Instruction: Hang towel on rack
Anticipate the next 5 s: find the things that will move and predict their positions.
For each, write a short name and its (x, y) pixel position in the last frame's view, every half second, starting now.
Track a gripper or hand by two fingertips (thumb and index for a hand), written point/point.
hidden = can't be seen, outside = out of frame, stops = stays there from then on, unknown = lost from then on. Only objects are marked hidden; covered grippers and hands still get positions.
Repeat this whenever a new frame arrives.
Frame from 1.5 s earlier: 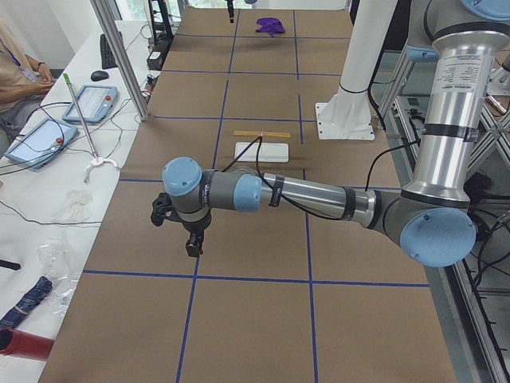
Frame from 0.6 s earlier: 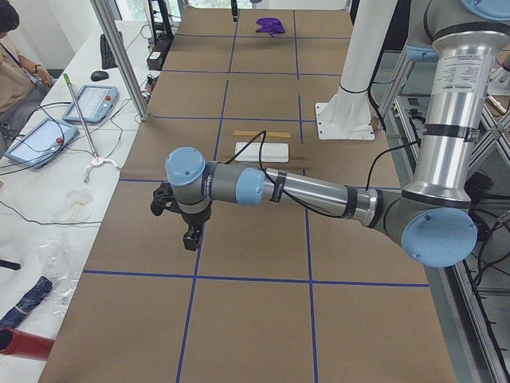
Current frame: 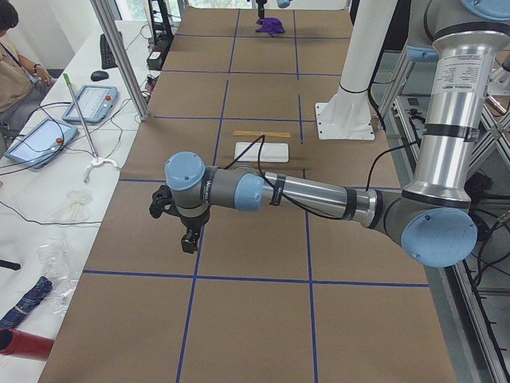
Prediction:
purple towel: (270, 26) (270, 27) (269, 28) (265, 30) (259, 39) (256, 59) (253, 79) (250, 88) (249, 86) stops
human hand on the left: (42, 82)/(48, 86) (42, 82)/(48, 86) (42, 82)/(48, 86) (39, 75)/(45, 77) (35, 69)/(42, 69) (39, 78)/(45, 78) (42, 86)/(48, 88) (46, 81)/(50, 81) (50, 66)/(51, 61) (55, 50)/(52, 40) (63, 48)/(62, 40)
human hand on the right: (44, 77)/(49, 84) (44, 77)/(49, 84) (44, 77)/(49, 84) (46, 78)/(51, 84) (49, 78)/(54, 84) (49, 79)/(55, 85) (50, 80)/(55, 85) (52, 77)/(56, 83) (55, 72)/(59, 78) (58, 67)/(61, 73) (64, 61)/(66, 68)
robot's left gripper: (194, 249)/(204, 223) (192, 244)/(203, 218) (190, 239)/(202, 213) (189, 236)/(201, 210) (184, 220)/(194, 194) (189, 171)/(192, 147) (216, 130)/(210, 110) (235, 115)/(225, 98) (243, 106)/(231, 89) (245, 102)/(233, 88) (245, 100)/(235, 87)
robot's right gripper: (258, 22)/(256, 15) (272, 23)/(272, 16) (275, 23)/(275, 20) (267, 20)/(267, 20) (248, 26)/(248, 26) (242, 60)/(242, 60) (248, 71)/(248, 71) (247, 72)/(247, 72) (244, 71)/(244, 71) (242, 69)/(242, 69) (238, 67)/(239, 67)

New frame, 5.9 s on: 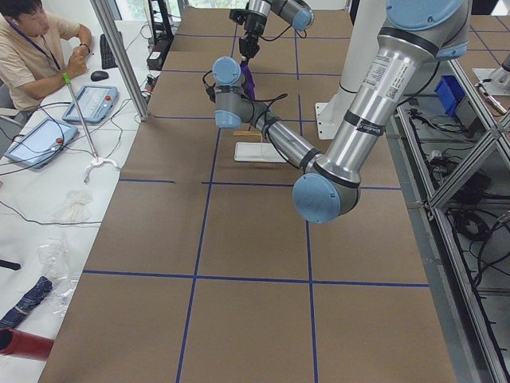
purple towel: (245, 84) (248, 101) (251, 119) (254, 134) (257, 138) stops
robot's left gripper: (241, 91)/(241, 91) (243, 91)/(242, 91) (249, 96)/(249, 95) (258, 124)/(258, 124) (256, 140)/(255, 138) (249, 166)/(241, 147) (224, 192)/(219, 168) (189, 239)/(197, 213) (186, 273)/(199, 247) (205, 277)/(214, 250) (206, 277)/(215, 249)
robot's right gripper: (240, 67)/(241, 67) (242, 61)/(249, 64) (246, 56)/(254, 59) (242, 57)/(248, 58) (237, 55)/(244, 55) (232, 52)/(239, 51) (232, 45)/(237, 41) (230, 28)/(231, 22) (231, 12)/(230, 5) (238, 10)/(237, 4) (241, 11)/(239, 4)

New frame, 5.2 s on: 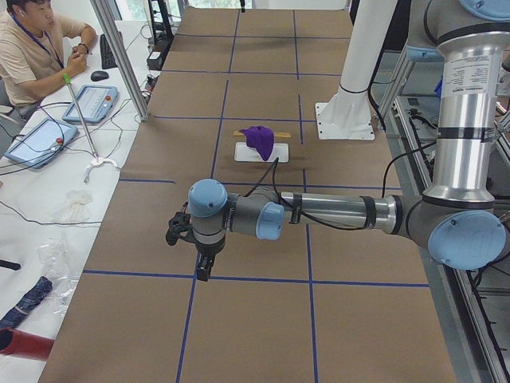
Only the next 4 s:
human hand on the left: (80, 57)/(86, 57) (80, 57)/(86, 57) (80, 57)/(86, 57) (77, 58)/(83, 59) (64, 66)/(70, 68) (51, 73)/(56, 77) (40, 53)/(43, 54) (29, 32)/(29, 29) (17, 11)/(15, 4)
robot's left gripper: (206, 276)/(215, 249) (208, 270)/(217, 243) (208, 266)/(218, 240) (206, 262)/(217, 236) (199, 251)/(210, 225) (195, 248)/(207, 223) (195, 239)/(207, 214) stops
robot's right gripper: (241, 11)/(239, 5) (240, 14)/(239, 8) (240, 17)/(238, 11) (240, 19)/(238, 13) (236, 22)/(235, 16) stops

